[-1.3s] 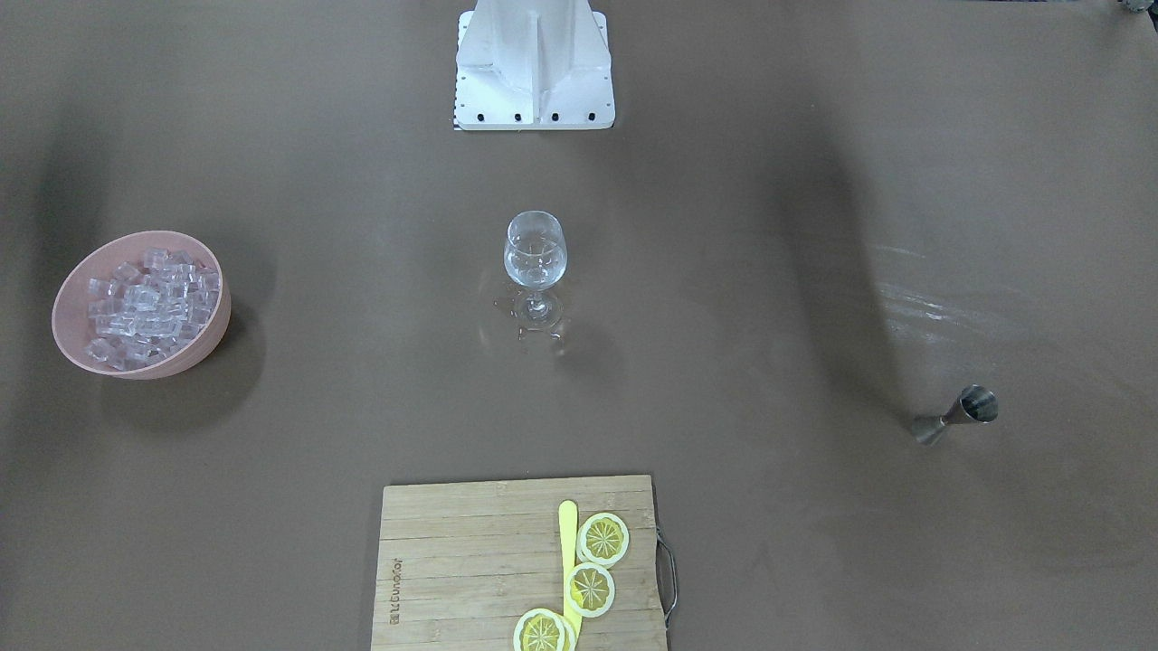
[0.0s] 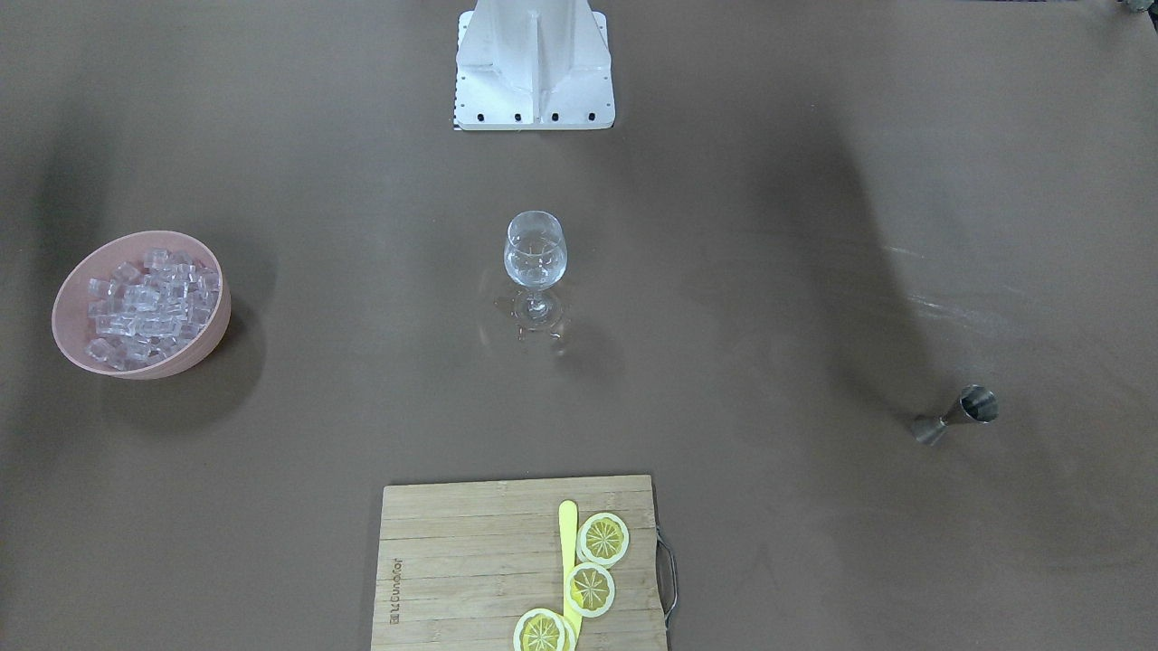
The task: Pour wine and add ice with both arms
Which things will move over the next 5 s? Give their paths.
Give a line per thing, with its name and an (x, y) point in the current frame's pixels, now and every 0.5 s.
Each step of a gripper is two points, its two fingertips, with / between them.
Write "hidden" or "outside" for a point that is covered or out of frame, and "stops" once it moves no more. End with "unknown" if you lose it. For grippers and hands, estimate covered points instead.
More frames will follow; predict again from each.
robot's left gripper: outside outside outside outside/(1114, 288) (1133, 359)/(1057, 326) (1082, 380)/(1005, 355) (1029, 381)/(955, 360) (1001, 391)/(934, 374) (992, 407)/(926, 392) (999, 411)/(932, 401) (981, 413)/(915, 404)

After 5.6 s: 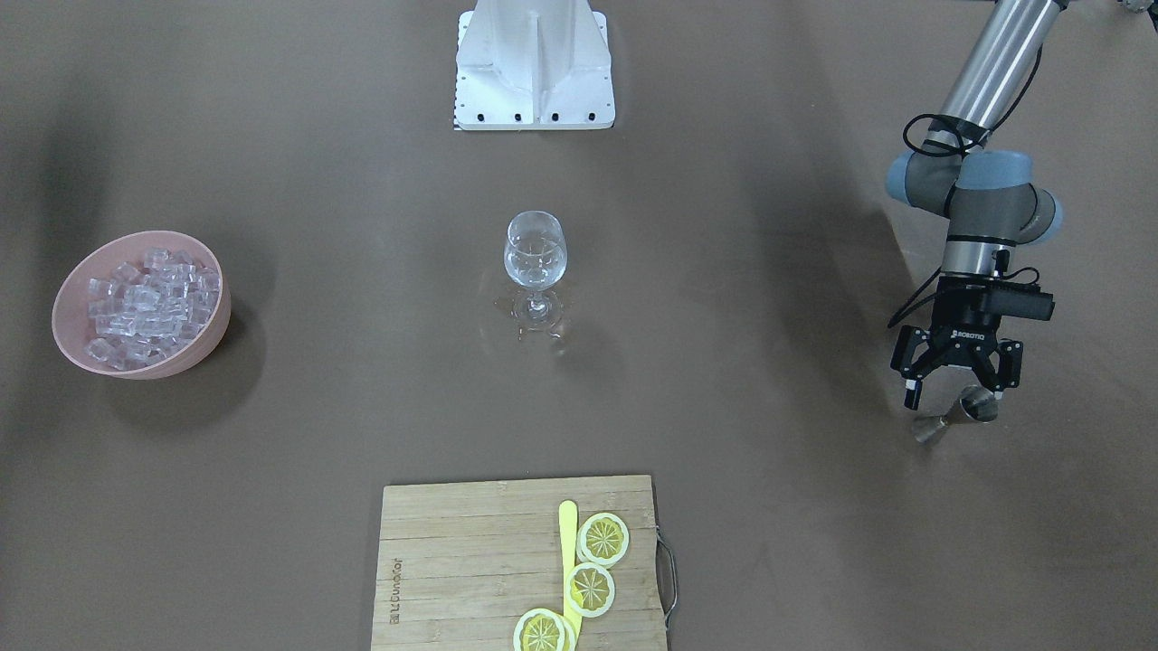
steel jigger: (955, 416) (955, 416) (955, 416) (955, 416) (955, 416) (959, 416) (961, 415) (952, 413) (901, 391) (839, 365) (776, 338)
robot's left gripper: (978, 418)/(912, 409) (970, 424)/(908, 415) (971, 426)/(913, 418) (970, 427)/(919, 420) (964, 431)/(931, 427) (967, 434)/(942, 431) (962, 437)/(942, 435) (957, 436)/(936, 433) (930, 432)/(906, 425) (883, 417)/(859, 408) (778, 380)/(757, 369)

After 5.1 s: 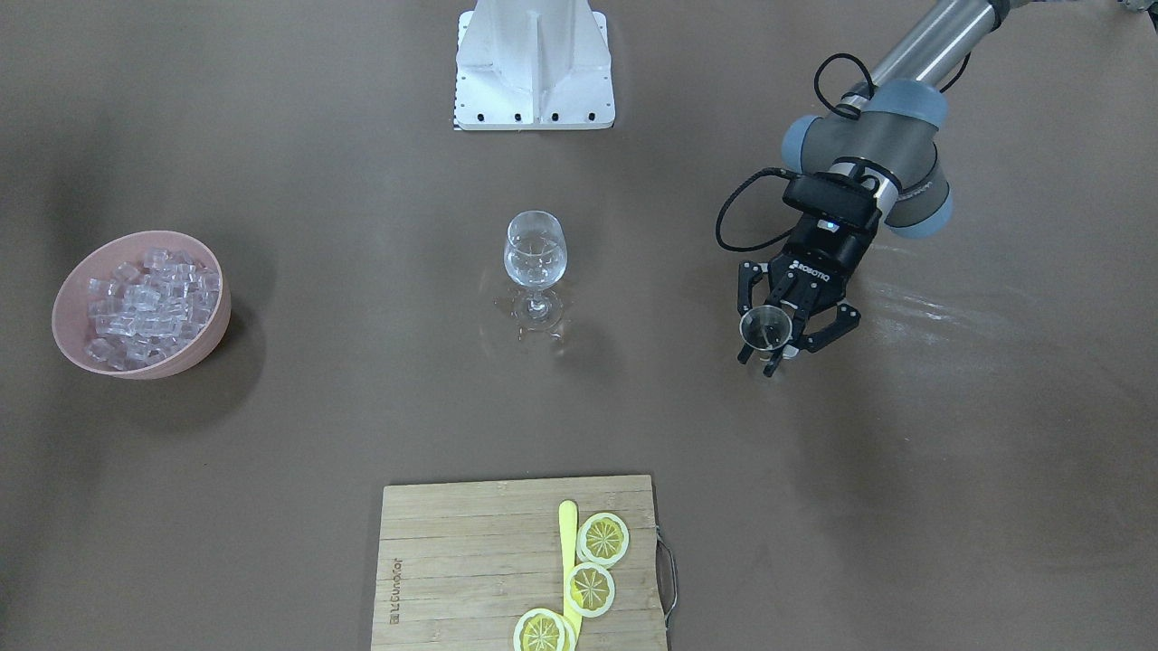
steel jigger: (769, 335) (717, 310) (665, 286) (639, 268) (611, 246) (590, 233) (581, 232) (586, 236) (591, 242) (587, 239) (581, 236)
robot's left gripper: (767, 375)/(745, 364) (699, 339)/(680, 326) (660, 317)/(642, 304) (647, 310)/(630, 299) (622, 284)/(607, 278) (587, 259)/(577, 255) (577, 255)/(571, 255) (585, 264)/(582, 266) (587, 264)/(586, 269) (586, 264)/(586, 269) (571, 255)/(569, 259)

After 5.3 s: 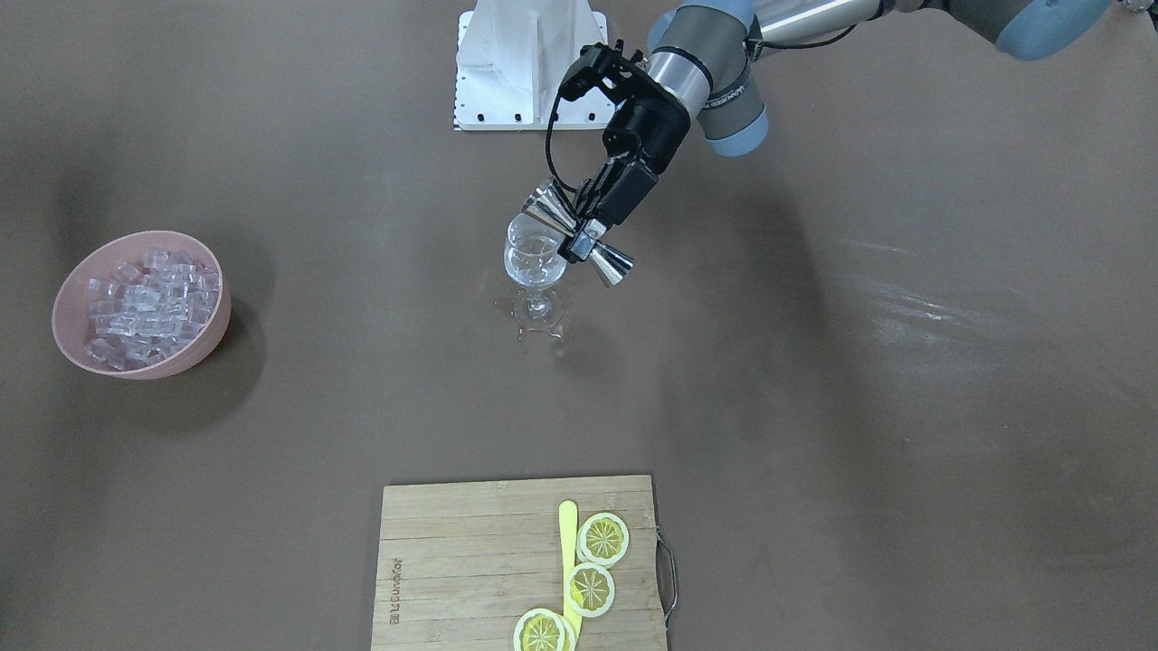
steel jigger: (577, 233) (629, 250) (696, 274) (802, 319) (891, 362) (965, 403) (1023, 436) (1024, 439) (1025, 441) (1028, 446) (1033, 453)
robot's left gripper: (576, 258)/(568, 259) (612, 274)/(597, 272) (691, 304)/(672, 299) (789, 351)/(769, 346) (911, 417)/(891, 413) (993, 453)/(974, 450) (1016, 453)/(998, 451) (1017, 452)/(1000, 450) (1014, 456)/(996, 454) (1019, 463)/(1000, 462) (1018, 467)/(1000, 465)
robot's right gripper: outside outside outside (4, 243)/outside (76, 247)/outside (136, 242)/(55, 259) (172, 261)/(100, 277) (172, 296)/(110, 307) (158, 298)/(119, 304) (147, 299)/(136, 300) (132, 299)/(132, 299)

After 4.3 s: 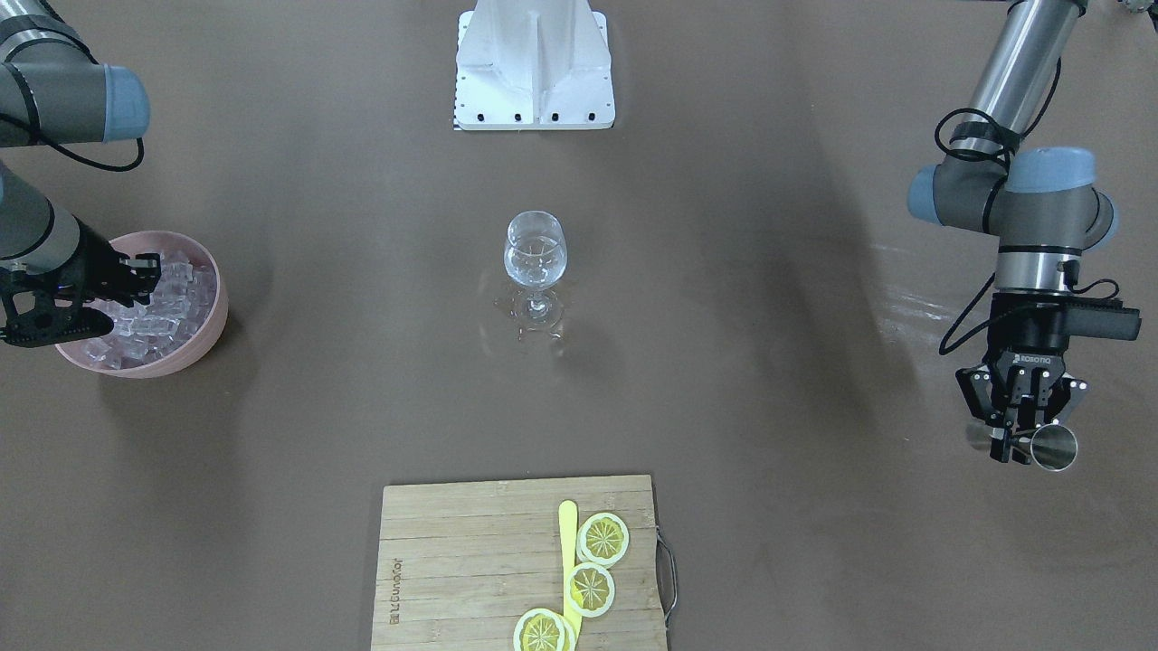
steel jigger: (1026, 443) (1032, 451) (1037, 458) (1041, 465) (1031, 468) (1021, 470) (1011, 471) (1002, 466) (995, 458) stops
robot's left gripper: (1017, 461)/(999, 460) (1019, 465)/(1000, 464) (1024, 471)/(1006, 470) (1041, 483)/(1025, 484) (1034, 490)/(1017, 492) (1018, 490)/(1001, 491) (1010, 489)/(994, 490) (1008, 484)/(990, 486) (1021, 475)/(966, 478) (1018, 444)/(962, 443) (1028, 396)/(975, 390)
robot's right gripper: (146, 299)/(134, 301) (135, 300)/(135, 300) (129, 298)/(127, 298) (148, 288)/(95, 297) (155, 284)/(78, 297) (156, 285)/(79, 298) (157, 285)/(80, 298) stops

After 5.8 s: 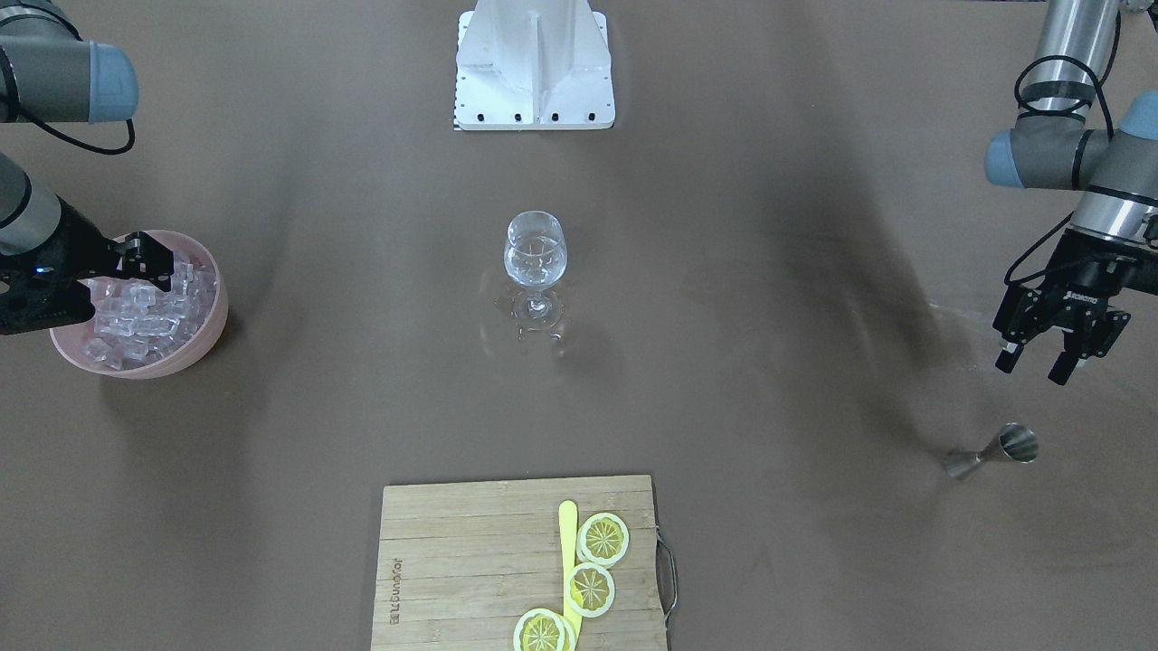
clear ice cube: (174, 280) (176, 284) (169, 288) (161, 292) (153, 294) (151, 290) (227, 281) (304, 271) (384, 243) (465, 216) (508, 201)
robot's left gripper: (1053, 382)/(1002, 370) (1051, 384)/(1001, 372) (1053, 383)/(1003, 371) (1058, 383)/(1007, 371) (1065, 382)/(1014, 369) (1078, 379)/(1028, 365) (1134, 340)/(1092, 321) outside/(1134, 291) outside outside outside
robot's right gripper: (166, 287)/(91, 298) (172, 285)/(103, 295) (174, 288)/(116, 297) (169, 290)/(120, 297) (157, 294)/(137, 297) (155, 288)/(135, 292) (187, 289)/(165, 293) (312, 271)/(291, 274) (440, 237)/(419, 239) (508, 209)/(488, 211) (536, 218)/(516, 220)

